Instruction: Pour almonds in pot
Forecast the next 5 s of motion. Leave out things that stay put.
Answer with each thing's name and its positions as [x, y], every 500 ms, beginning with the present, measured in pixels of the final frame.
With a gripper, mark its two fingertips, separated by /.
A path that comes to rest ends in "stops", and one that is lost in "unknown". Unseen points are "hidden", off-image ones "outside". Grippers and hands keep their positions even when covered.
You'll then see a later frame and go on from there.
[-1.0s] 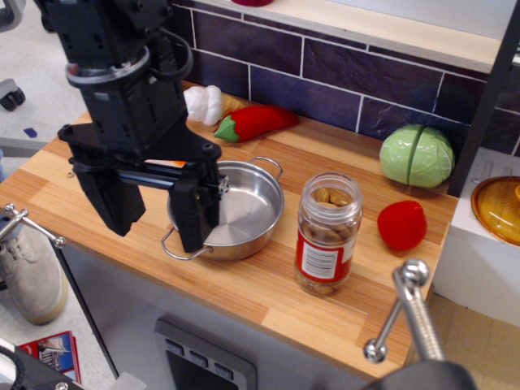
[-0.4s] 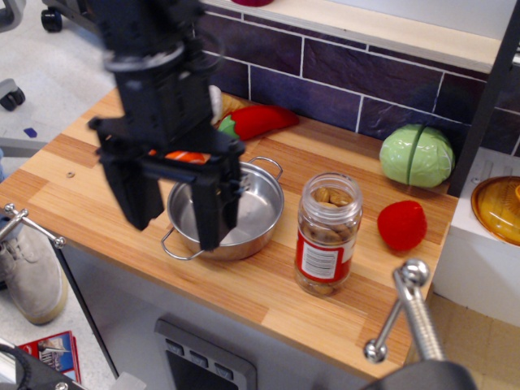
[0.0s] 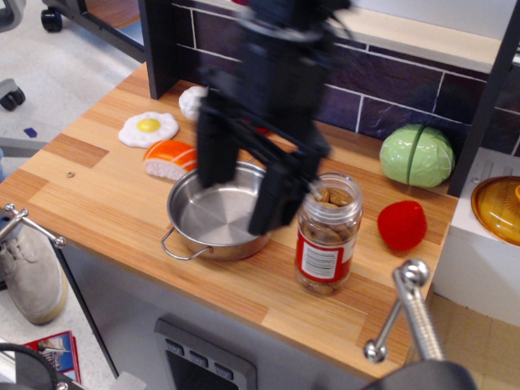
clear almond jar with red label: [327, 236] [327, 236] [327, 236] [327, 236] [316, 227] [301, 216] [297, 204] [309, 190] [299, 157] [254, 126] [243, 121]
steel pot with two handles: [225, 210] [225, 210] [225, 210] [225, 210] [222, 209] [217, 207] [212, 205] [206, 203] stops
black two-finger gripper: [211, 182]/[262, 231] [324, 169]/[339, 242] [381, 190]/[374, 258] [376, 204]/[358, 257] [345, 199]/[326, 248] [315, 192]/[296, 241] [301, 184]/[282, 229] [311, 173]/[293, 212] [299, 145]/[288, 173] [258, 119]/[244, 143] [252, 117]/[238, 140]

